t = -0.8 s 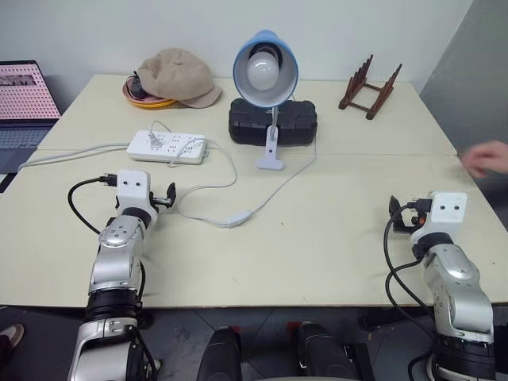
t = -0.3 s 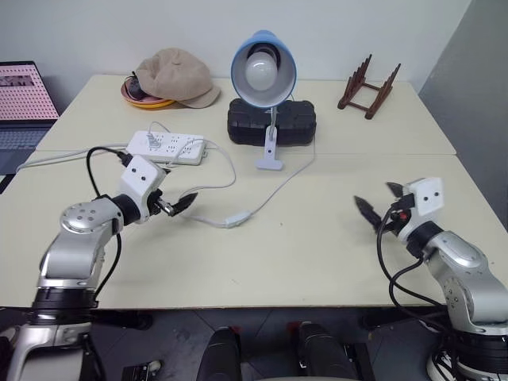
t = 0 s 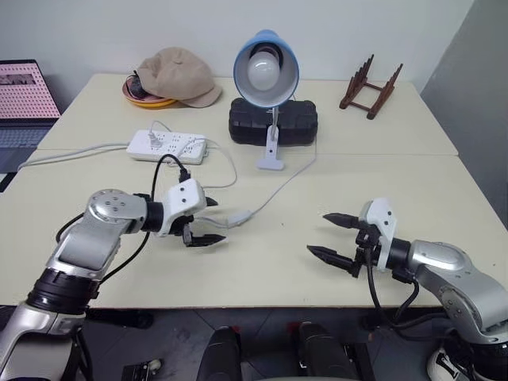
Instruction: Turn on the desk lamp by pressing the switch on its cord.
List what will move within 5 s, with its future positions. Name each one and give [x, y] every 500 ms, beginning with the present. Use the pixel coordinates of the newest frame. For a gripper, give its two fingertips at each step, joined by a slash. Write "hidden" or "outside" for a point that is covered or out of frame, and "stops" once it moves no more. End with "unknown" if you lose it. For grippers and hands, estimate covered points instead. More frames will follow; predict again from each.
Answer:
white inline cord switch: [238, 218] [238, 218] [238, 218] [245, 207] [270, 186] [286, 176] [289, 177] [293, 179] stops
left gripper: [226, 237]/[218, 203] [230, 235]/[224, 202] [233, 231]/[230, 214] [241, 220]/[237, 210] [267, 201]/[263, 197] [285, 193]/[281, 190] [288, 195]/[284, 192] [292, 197]/[288, 194] stops
right gripper: [306, 246]/[322, 216] [303, 249]/[321, 220] [303, 248]/[321, 219] [303, 242]/[323, 216] [300, 208]/[309, 193] [293, 186]/[294, 171] [288, 188]/[286, 171] [286, 189]/[282, 177] [285, 189]/[282, 180] [290, 189]/[288, 178] [293, 192]/[291, 178]

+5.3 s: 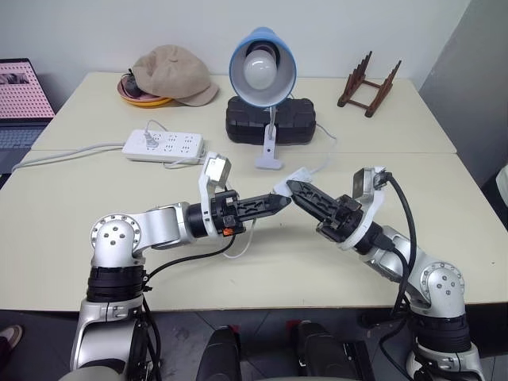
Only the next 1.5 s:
white inline cord switch: [293, 182] [294, 182] [295, 179] [293, 199]
left gripper: [291, 200]/[287, 197] [293, 201]/[289, 198] [293, 197]/[289, 194] [287, 211]/[283, 204]
right gripper: [291, 195]/[287, 181] [291, 195]/[286, 184] [291, 206]/[288, 198] [303, 225]/[321, 210]

